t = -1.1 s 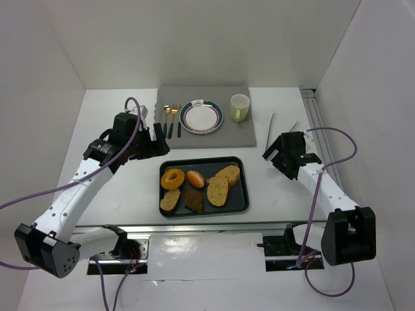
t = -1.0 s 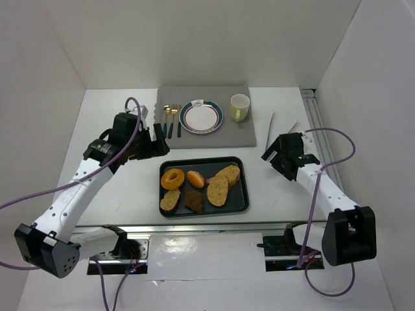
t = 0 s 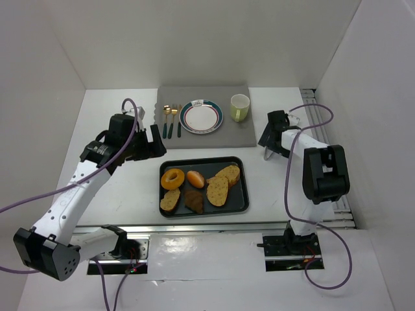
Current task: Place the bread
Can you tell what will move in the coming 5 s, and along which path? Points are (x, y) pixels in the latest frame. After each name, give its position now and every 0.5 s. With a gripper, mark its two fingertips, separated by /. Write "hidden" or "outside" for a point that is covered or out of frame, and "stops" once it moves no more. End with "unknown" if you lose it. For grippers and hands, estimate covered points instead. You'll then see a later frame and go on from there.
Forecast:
metal tongs: (277, 137) (277, 137) (275, 139) (228, 159) (201, 198) (193, 204) (189, 208) (193, 203) (208, 182) (212, 147) (207, 127)
small bread slice: (170, 200) (170, 200) (170, 200) (170, 200) (170, 200) (170, 200) (170, 200) (171, 199) (182, 172) (194, 132) (203, 108)
robot's left gripper: (144, 153)/(165, 150) (145, 155)/(166, 152) (146, 155)/(166, 152) (133, 147)/(154, 141) (123, 142)/(145, 135) (125, 144)/(146, 137) (125, 147)/(147, 140) (126, 148)/(148, 142) (127, 148)/(148, 142) (128, 152)/(149, 145) (131, 157)/(152, 151)
robot's right gripper: (266, 146)/(283, 154) (272, 136)/(282, 141) (276, 139)/(280, 140) (218, 175)/(224, 173) (200, 202)/(209, 200) (191, 207)/(202, 206) (188, 210)/(200, 209) (191, 204)/(197, 204) (209, 185)/(214, 186) (209, 141)/(213, 142) (204, 130)/(214, 131)

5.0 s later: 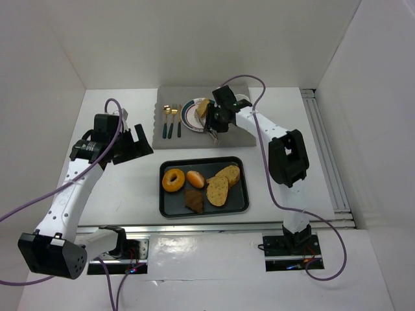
metal tongs: (207, 128) (207, 119) (212, 157) (213, 201) (211, 206) (210, 206) (211, 169) (215, 130) (222, 119) (228, 115) (274, 132)
dark brown croissant: (194, 201) (194, 201) (194, 201) (194, 201) (193, 201) (193, 200) (198, 156) (208, 116) (213, 114) stops
robot's right gripper: (204, 130)/(214, 131) (205, 121)/(217, 123) (210, 162)/(220, 160) (212, 206)/(224, 201) (211, 209)/(224, 203) (210, 208)/(219, 204) (214, 169)/(224, 166) (213, 127)/(222, 127) (210, 123)/(225, 124) (226, 113)/(243, 115) (270, 131)/(285, 136)

